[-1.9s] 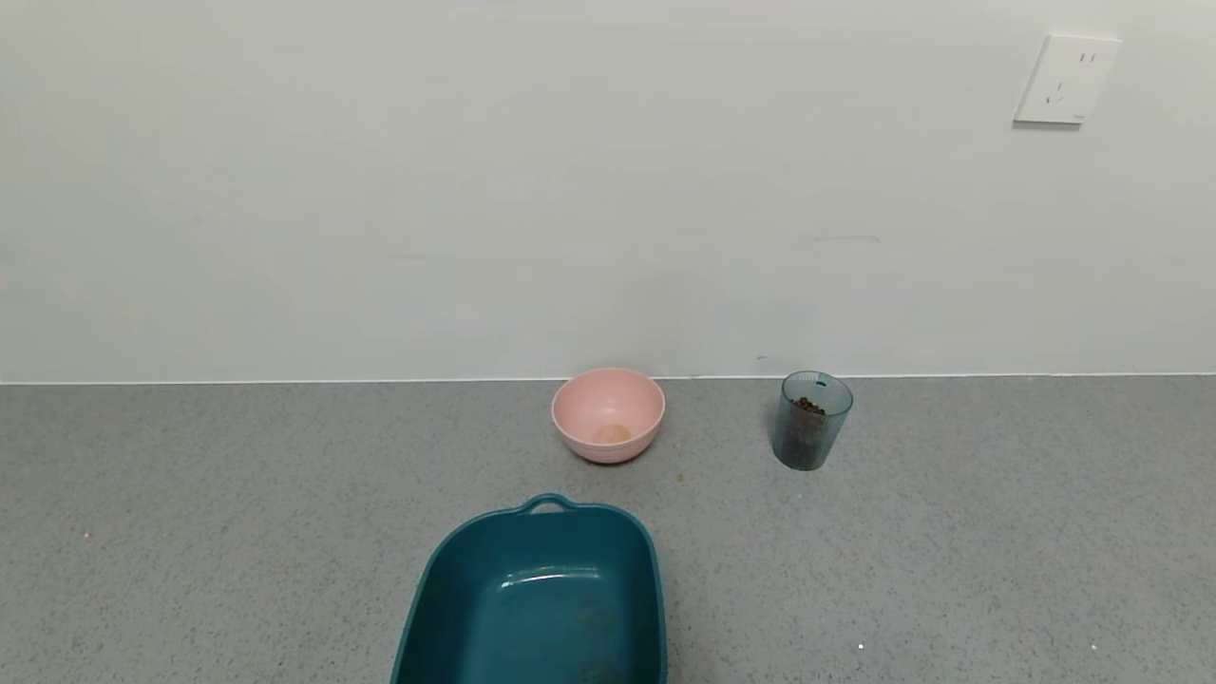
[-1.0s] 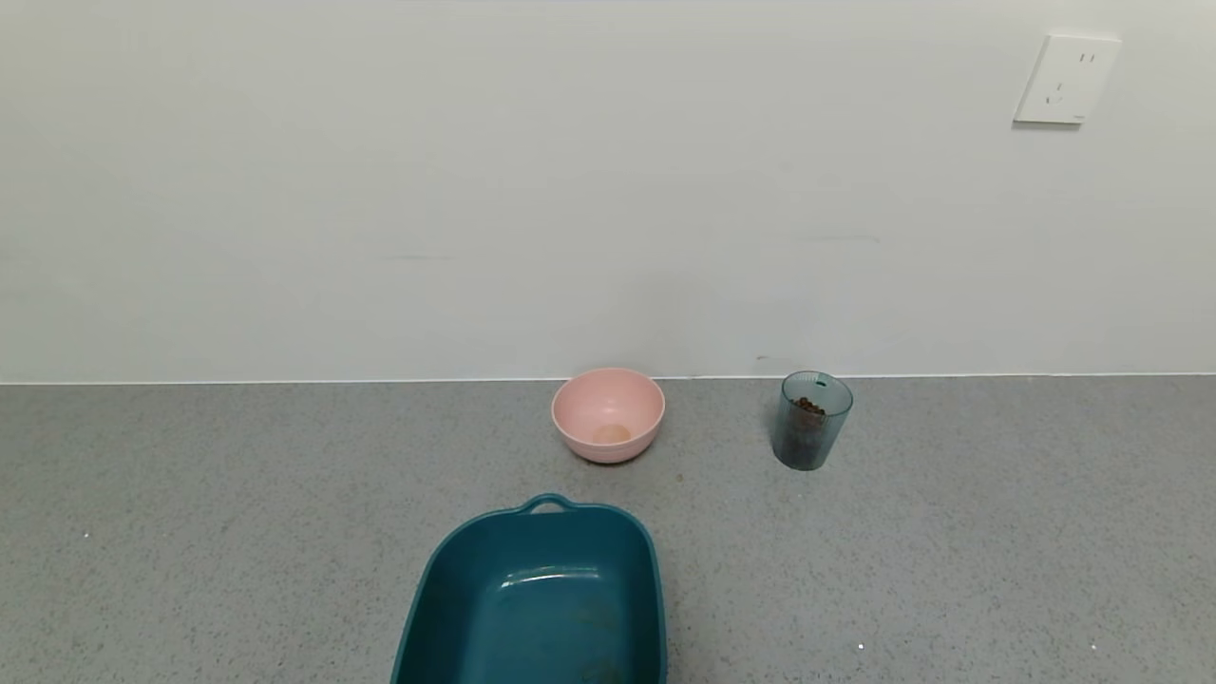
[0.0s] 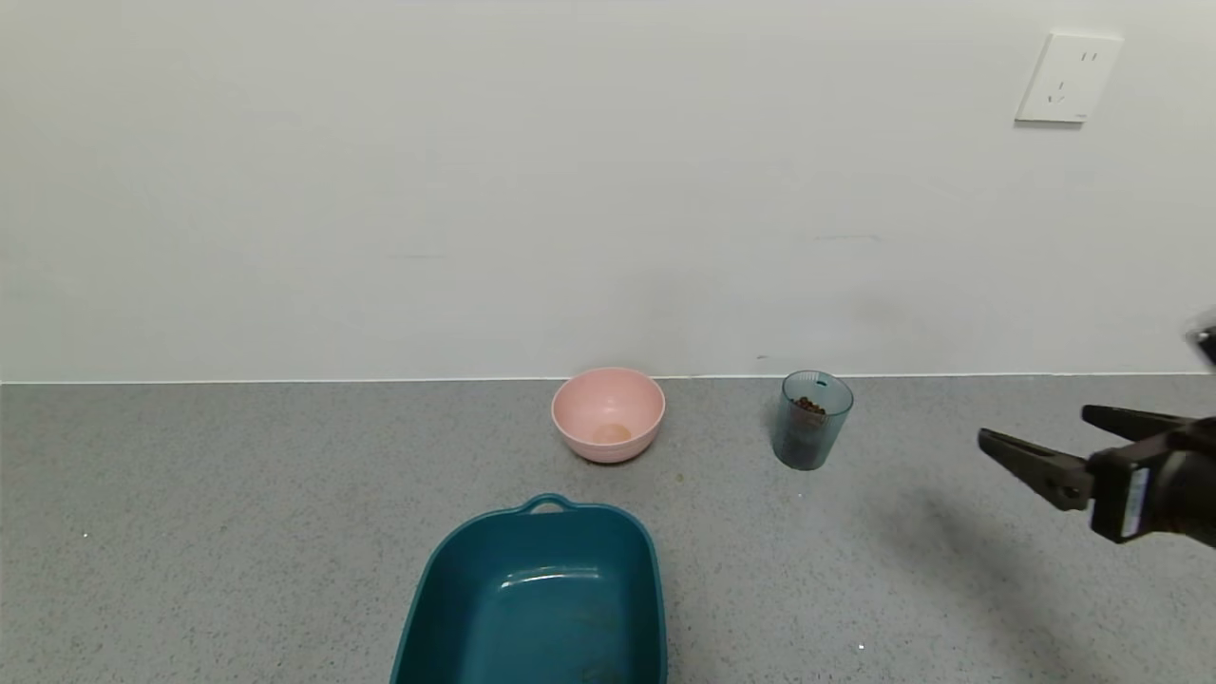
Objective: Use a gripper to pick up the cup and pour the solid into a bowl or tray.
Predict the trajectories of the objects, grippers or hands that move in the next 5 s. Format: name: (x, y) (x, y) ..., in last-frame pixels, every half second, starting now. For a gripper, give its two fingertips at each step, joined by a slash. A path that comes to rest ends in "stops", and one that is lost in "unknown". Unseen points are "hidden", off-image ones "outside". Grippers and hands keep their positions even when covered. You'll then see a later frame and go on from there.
translucent blue cup: (811, 420) (811, 420) (811, 420) (811, 420) (811, 420) (811, 420) (811, 420) (811, 420) (810, 419) (808, 410) (807, 392)
brown beans: (806, 429) (806, 429) (806, 429) (806, 429) (806, 429) (806, 429) (806, 429) (806, 429) (806, 427) (805, 418) (804, 402)
robot's right gripper: (1006, 439)/(1107, 414) (853, 466)/(933, 445) (802, 474)/(874, 460) (786, 463)/(856, 454) (777, 445)/(847, 439) (772, 432)/(841, 428) (771, 424)/(839, 421) (768, 419)/(835, 415) (769, 416)/(832, 413) stops

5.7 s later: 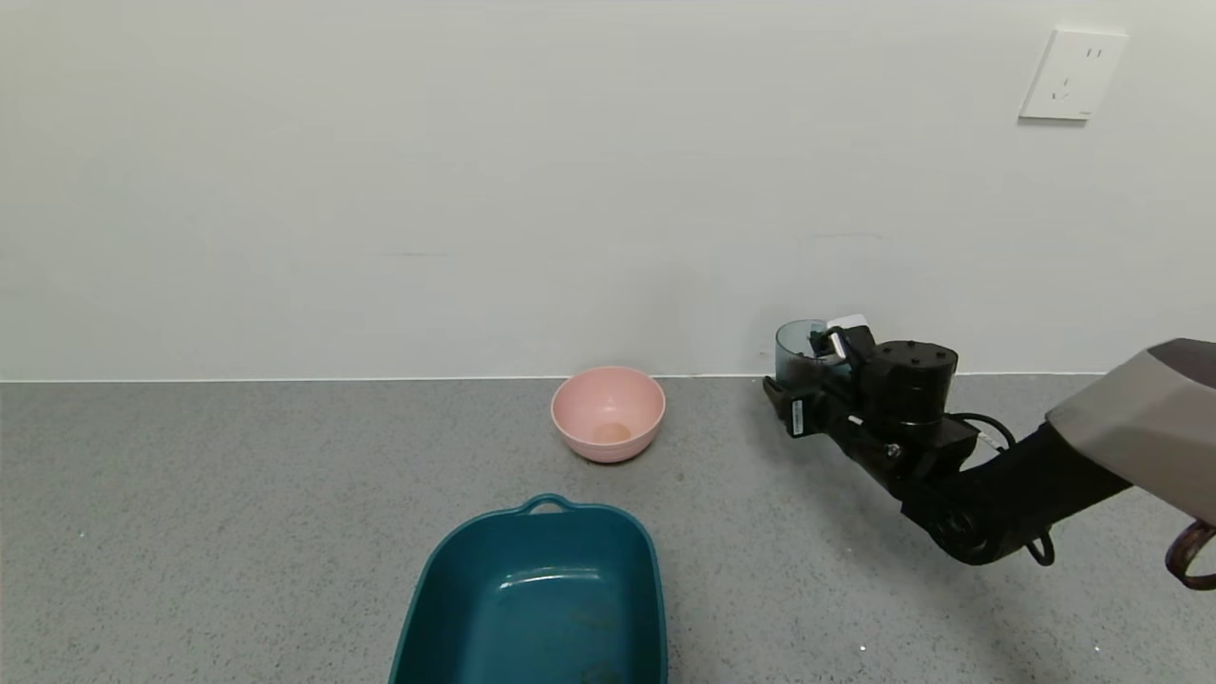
translucent blue cup: (804, 367) (780, 356) (756, 345) (736, 352) (722, 354) (710, 354) (700, 350) (687, 348) (673, 347) (666, 348) (663, 350)
brown beans: (802, 378) (781, 367) (761, 357) hidden hidden hidden hidden hidden hidden hidden hidden
robot's right gripper: (771, 379)/(827, 367) (746, 379)/(798, 354) (734, 374)/(780, 337) (725, 386)/(765, 344) (711, 385)/(747, 340) (708, 383)/(739, 336) (701, 377)/(727, 328) (690, 372)/(711, 321) (685, 369)/(699, 317) (681, 367)/(688, 315) (680, 368)/(681, 316)

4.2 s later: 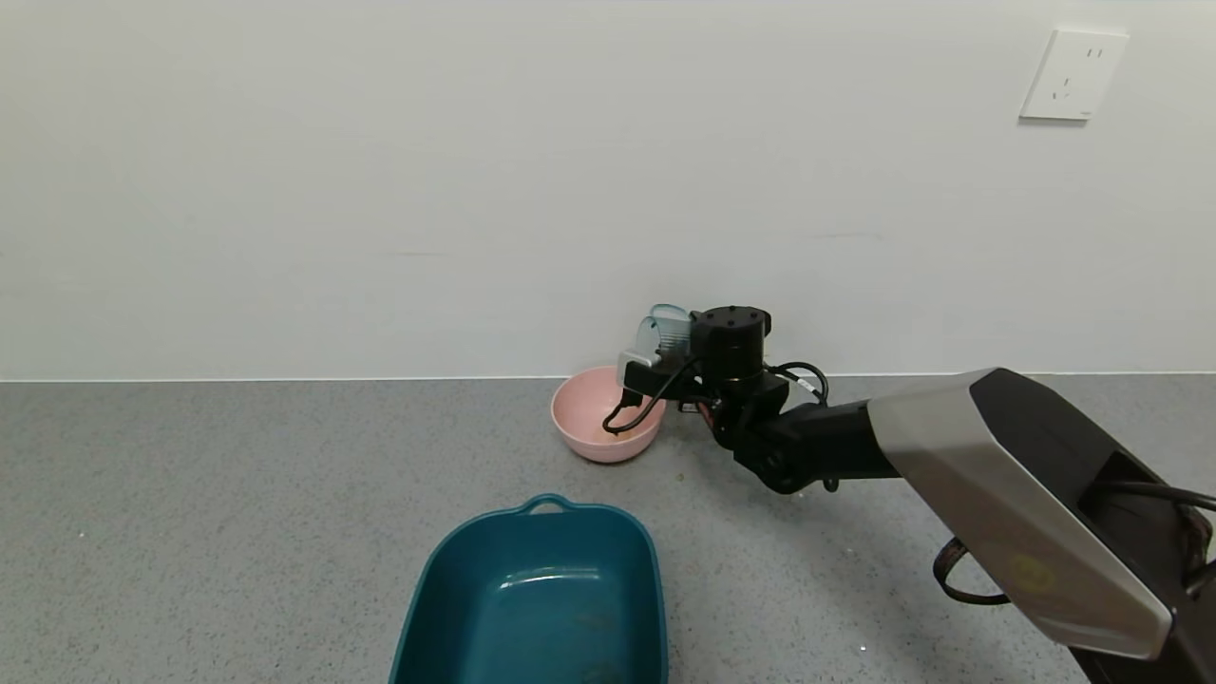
brown beans: hidden hidden (650, 378) (636, 390) (628, 399) (618, 413) (613, 422) stops
robot's right gripper: (683, 367)/(694, 315) (679, 368)/(684, 316) (679, 366)/(679, 315) (676, 365)/(670, 315) (673, 364)/(662, 314) (672, 364)/(659, 315) (670, 364)/(656, 316) (667, 367)/(652, 319) (668, 364)/(652, 316) (668, 362)/(653, 314) (667, 372)/(658, 324)

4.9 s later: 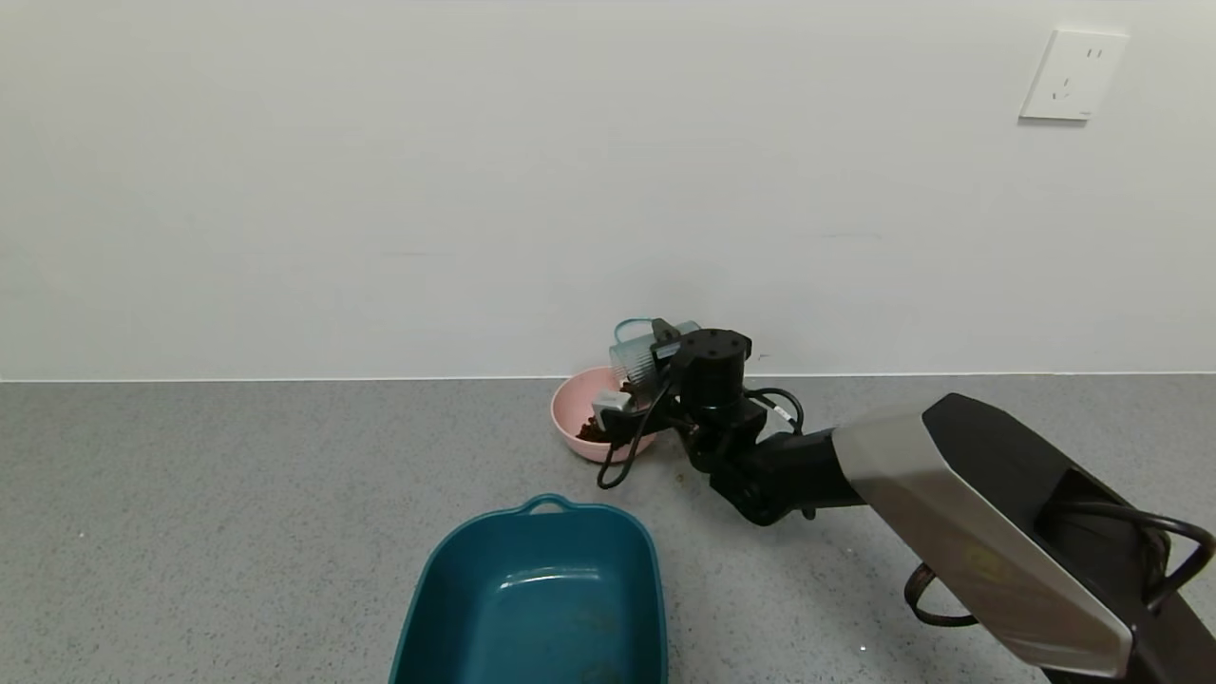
translucent blue cup: (656, 357) (669, 363) (683, 369) (704, 373) (755, 371) (781, 384) (777, 400) (765, 407) (761, 404) (757, 410) (754, 414)
robot's right gripper: (669, 370)/(657, 322) (665, 371)/(664, 321) (677, 384)/(687, 334) (715, 403)/(736, 350) (755, 398)/(797, 354) (770, 415)/(823, 384) (752, 419)/(811, 404) (740, 421)/(797, 409) (729, 413)/(783, 402) (722, 416)/(774, 405) (718, 420)/(778, 407)

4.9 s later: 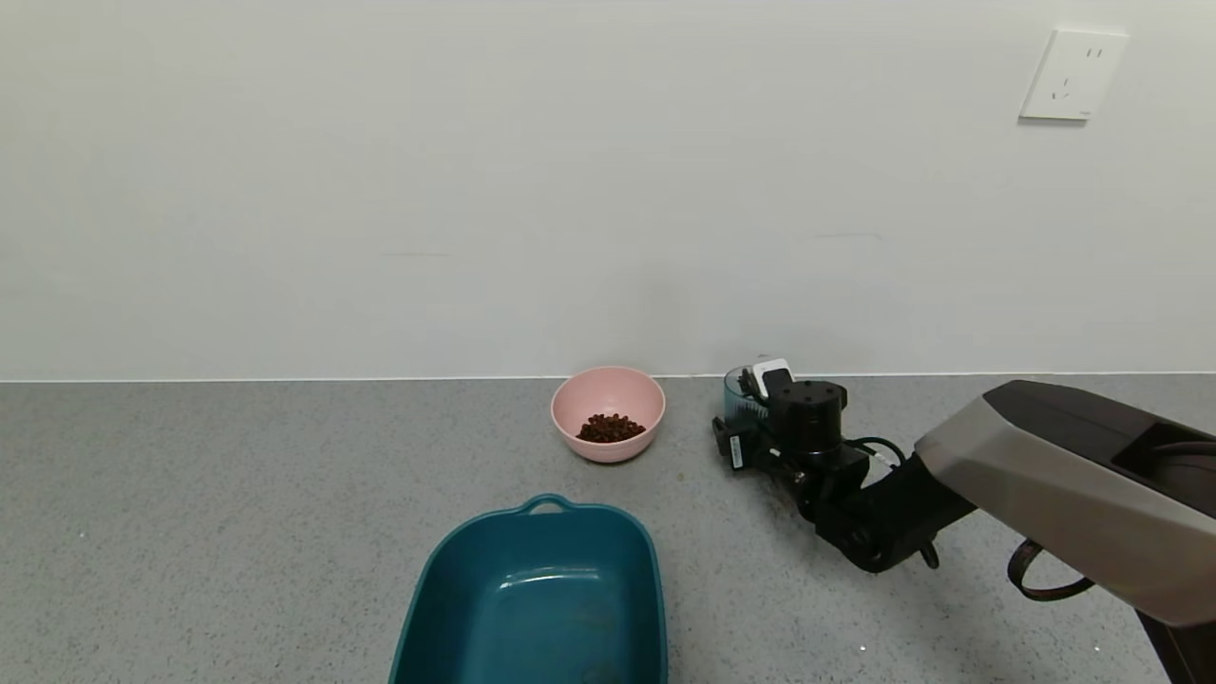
robot's right gripper: (719, 419)/(777, 407) (719, 424)/(782, 410) (733, 434)/(801, 416) (772, 449)/(848, 424) (843, 467)/(939, 440) (920, 553)/(1022, 498) (1140, 623)/outside outside outside outside outside

